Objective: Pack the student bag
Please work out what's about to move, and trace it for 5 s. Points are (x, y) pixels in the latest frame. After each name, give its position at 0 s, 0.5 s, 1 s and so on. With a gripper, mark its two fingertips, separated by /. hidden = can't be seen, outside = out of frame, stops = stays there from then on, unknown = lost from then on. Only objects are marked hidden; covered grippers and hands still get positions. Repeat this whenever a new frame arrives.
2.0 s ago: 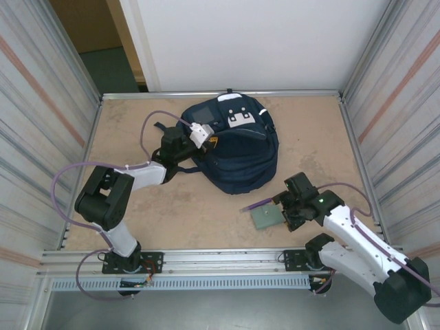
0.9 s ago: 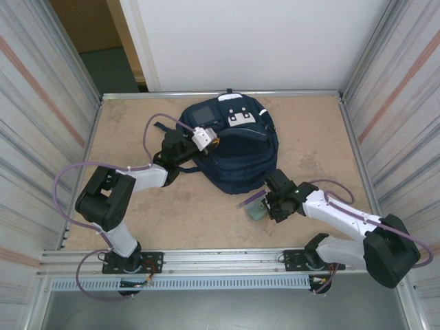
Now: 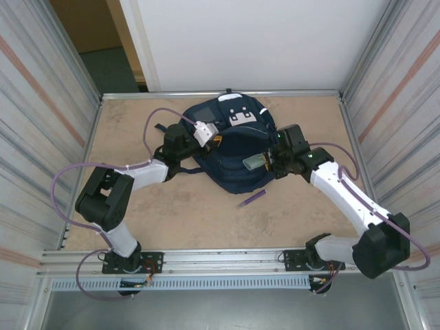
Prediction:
navy blue backpack: (233, 141) (235, 141) (235, 141) (235, 141) (235, 141) (232, 140) (230, 139) (226, 139) (222, 138) stops
green wallet: (255, 162) (243, 145) (244, 144) (245, 144) (245, 143) (242, 137) (240, 136) (240, 136) (241, 136) hidden hidden
robot's left gripper: (221, 134)/(221, 135) (223, 135)/(224, 136) (223, 135)/(224, 136) (223, 135)/(224, 136) (224, 138)/(224, 139) (224, 141)/(224, 142) (222, 141)/(223, 142) (219, 136)/(220, 137) (212, 137)/(217, 143) (189, 134)/(196, 137) (199, 141)/(206, 138)
robot's right gripper: (266, 158)/(267, 162) (254, 140)/(254, 145) (242, 137)/(246, 149) (253, 145)/(257, 154) (254, 147)/(256, 151) (250, 135)/(252, 138) (245, 128)/(251, 136) (253, 148)/(265, 153) (251, 170)/(267, 169) (253, 165)/(270, 165) (250, 160)/(266, 165)

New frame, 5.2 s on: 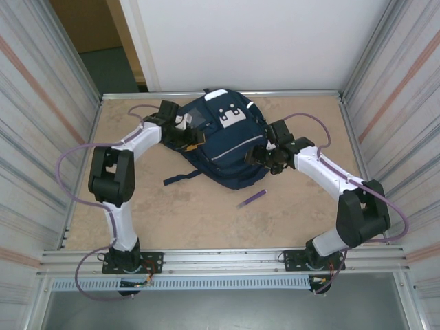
navy blue backpack: (219, 138) (219, 138) (219, 137) (197, 144) (197, 144) (197, 144) (199, 144) (200, 145) (202, 146) (204, 146) (210, 142)
robot's left gripper: (197, 145)/(204, 142) (205, 145)/(210, 143) (206, 146)/(206, 145) (193, 154)/(193, 154) (193, 152)/(193, 152) (194, 152)/(194, 152) (196, 152)/(196, 151) (197, 152)/(198, 152) (196, 152)/(196, 152) (198, 154)/(198, 154) (199, 145)/(201, 143)
robot's right gripper: (250, 159)/(265, 165) (246, 153)/(258, 159) (247, 150)/(251, 153) (226, 132)/(235, 137) (240, 146)/(253, 151) (209, 169)/(222, 171) (204, 162)/(214, 165) (211, 163)/(214, 164) (225, 165)/(226, 165) (236, 164)/(236, 164) (235, 164)/(236, 164)

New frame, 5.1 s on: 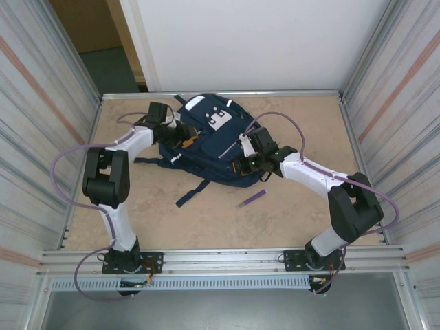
robot's left gripper: (192, 140)/(197, 135) (180, 154)/(188, 147) (202, 164)/(209, 157) (202, 163)/(203, 161) (195, 159)/(196, 157) (172, 141)/(177, 134) (165, 167)/(174, 156) (182, 169)/(191, 159) (182, 162)/(182, 161) (173, 156)/(173, 156) (163, 156)/(167, 150)
robot's right gripper: (236, 166)/(236, 166) (226, 172)/(226, 172) (214, 174)/(214, 174) (213, 173)/(213, 173) (230, 166)/(230, 166) (222, 167)/(222, 167) (200, 167)/(200, 167) (199, 169)/(199, 169) (210, 170)/(210, 170) (229, 166)/(229, 166) (232, 167)/(232, 167)

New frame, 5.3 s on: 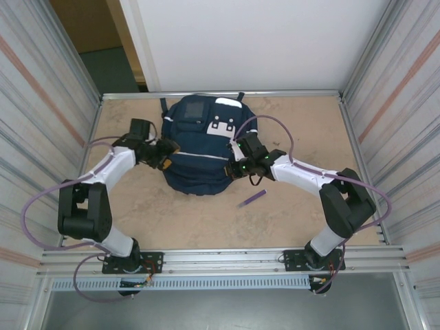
navy blue backpack: (206, 143) (200, 143) (199, 142) (198, 142) (197, 142) (197, 142) (197, 142) (197, 142) (201, 143) stops
robot's left gripper: (170, 160)/(177, 151) (187, 167)/(193, 160) (186, 161)/(186, 161) (185, 160)/(185, 160) (174, 153)/(181, 148) (185, 143)/(195, 143) (202, 155)/(212, 159) (208, 157)/(208, 157) (217, 149)/(217, 149) (220, 148)/(221, 148) (221, 149)/(221, 149)
robot's right gripper: (228, 170)/(228, 170) (204, 172)/(204, 172) (218, 163)/(219, 162) (219, 161)/(221, 160) (244, 163)/(253, 162) (258, 157)/(272, 158) (237, 165)/(250, 165) (230, 174)/(241, 172) (214, 178)/(224, 170) (221, 168)/(229, 160) (220, 167)/(221, 166)

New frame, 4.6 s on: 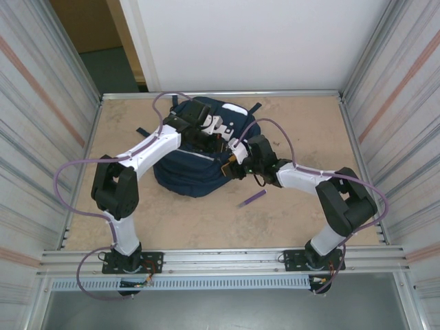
navy blue backpack: (204, 144) (204, 144) (204, 144) (207, 143) (209, 142) (211, 141) (212, 140) (215, 139) stops
robot's left gripper: (221, 148)/(221, 148) (221, 149)/(221, 149) (221, 149)/(221, 149) (228, 142)/(231, 141) (218, 148)/(225, 157) (216, 162)/(220, 173) (218, 159)/(218, 159) (237, 142)/(237, 142) (241, 143)/(241, 143) (240, 139)/(240, 139) (239, 139)/(239, 139)
robot's right gripper: (222, 167)/(227, 161) (219, 169)/(219, 169) (205, 174)/(205, 174) (196, 185)/(205, 179) (248, 167)/(272, 171) (269, 182)/(284, 199) (245, 169)/(261, 182) (234, 159)/(244, 162) (228, 157)/(236, 157) (231, 151)/(235, 151) (228, 154)/(228, 154)

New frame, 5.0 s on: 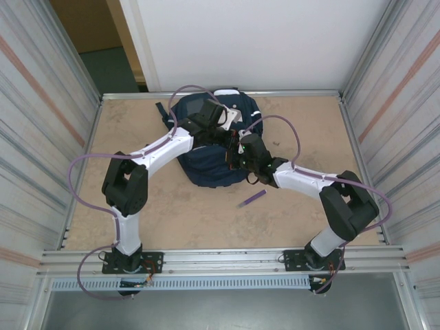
navy blue backpack: (216, 138) (219, 140) (219, 140) (219, 140) (221, 141) (221, 142) stops
robot's left gripper: (239, 139)/(239, 139) (244, 138)/(247, 140) (228, 149)/(234, 161) (221, 153)/(225, 166) (225, 158)/(225, 158) (228, 157)/(228, 157) (229, 156)/(229, 156) stops
robot's right gripper: (228, 154)/(228, 154) (236, 159)/(241, 159) (261, 152)/(269, 154) (257, 158)/(265, 161) (247, 163)/(257, 166) (239, 153)/(248, 154) (242, 152)/(245, 152) (238, 153)/(249, 153) (248, 151)/(251, 151) (238, 155)/(239, 155) (233, 159)/(240, 161)

